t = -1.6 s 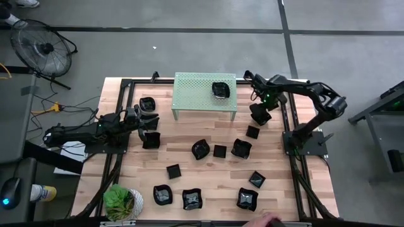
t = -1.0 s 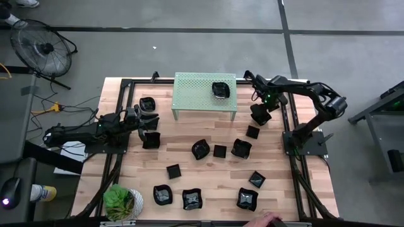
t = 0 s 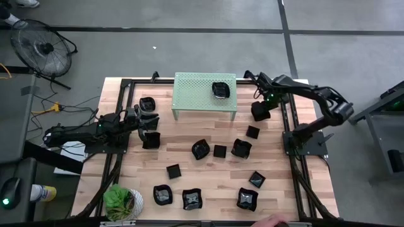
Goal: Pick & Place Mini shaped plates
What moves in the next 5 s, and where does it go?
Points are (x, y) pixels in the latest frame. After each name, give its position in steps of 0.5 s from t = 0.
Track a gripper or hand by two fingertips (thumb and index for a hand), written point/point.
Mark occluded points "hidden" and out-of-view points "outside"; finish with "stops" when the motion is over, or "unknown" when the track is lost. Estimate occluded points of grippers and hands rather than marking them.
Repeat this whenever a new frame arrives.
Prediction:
black wavy-edged mini dish: (261, 112) (257, 97) (253, 82) (226, 73) (206, 71) (196, 78) (198, 84) (199, 86) stops
human hand: (275, 224)/(287, 219) outside outside (268, 226)/(280, 223) (246, 224)/(258, 223) (221, 224)/(234, 221) (216, 225)/(229, 223) (214, 224)/(228, 222) stops
robot's right gripper: (267, 110)/(267, 110) (268, 100)/(268, 100) (260, 80)/(260, 80) (232, 71)/(232, 71) (212, 69)/(212, 69) (204, 76)/(204, 76) (207, 86)/(207, 86) stops

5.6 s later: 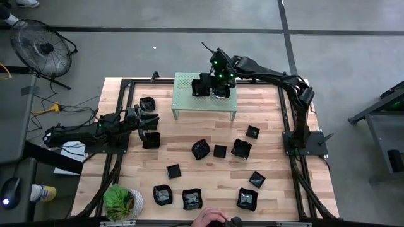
robot's right gripper: (208, 87)/(208, 87) (208, 87)/(208, 87) (208, 87)/(208, 87) (206, 87)/(210, 87) (213, 87)/(217, 86) (234, 106)/(239, 104) (253, 123)/(258, 122) (256, 133)/(261, 133) (256, 134)/(261, 135) stops

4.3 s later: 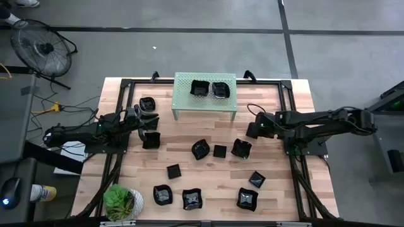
black square mini plate: (252, 132) (253, 133) (253, 133) (252, 133) (251, 131) (248, 123) (245, 113) (238, 104) (229, 95) (219, 87) (202, 89)
robot's left gripper: (159, 116)/(160, 119) (159, 116)/(160, 119) (159, 116)/(160, 119) (159, 116)/(160, 119) (158, 114)/(159, 117) (158, 115)/(159, 117) (158, 115)/(159, 116) (157, 110)/(157, 112) (158, 100)/(158, 106) (179, 90)/(184, 98) (189, 89)/(195, 96)
robot's right gripper: (255, 135)/(259, 135) (256, 135)/(259, 135) (257, 135)/(257, 135) (255, 134)/(255, 134) (254, 131)/(254, 131) (251, 123)/(251, 123) (246, 113)/(246, 113) (246, 104)/(246, 104) (237, 92)/(237, 92) (224, 84)/(224, 84) (214, 86)/(214, 86)

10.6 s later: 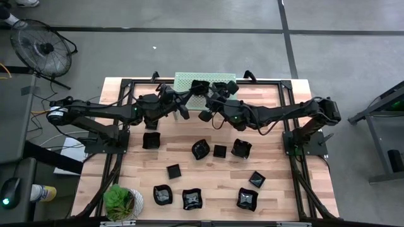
black square mini plate: (198, 90) (187, 84) (180, 82) (177, 83) (178, 84) (178, 85) (179, 87) (181, 88) stops
robot's left gripper: (193, 91)/(193, 91) (182, 86)/(182, 86) (174, 85)/(174, 85) (171, 86)/(171, 86) (173, 87)/(173, 87) (172, 87)/(172, 87) (173, 87)/(173, 87) (175, 89)/(175, 89) stops
robot's right gripper: (204, 90)/(207, 86) (213, 87)/(219, 81) (224, 91)/(230, 86) (226, 94)/(231, 89) stops

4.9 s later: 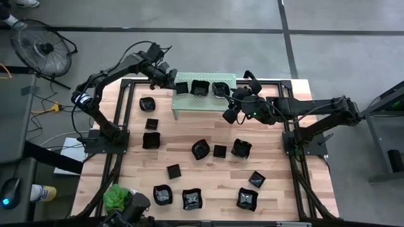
robot's left gripper: (177, 89)/(177, 89) (175, 89)/(177, 88) (175, 85)/(177, 84) (171, 77)/(173, 77) (166, 78)/(168, 78) (173, 94)/(175, 96) (177, 113)/(178, 115) (176, 123)/(176, 125) (176, 123)/(176, 125) stops
robot's right gripper: (225, 96)/(230, 90) (225, 96)/(230, 90) (227, 98)/(232, 92) (230, 102)/(235, 97) (238, 106)/(242, 101) (257, 114)/(262, 109) (260, 122)/(265, 117) (257, 138)/(262, 134) (248, 148)/(253, 148) (247, 153)/(252, 153) (242, 155)/(248, 156)

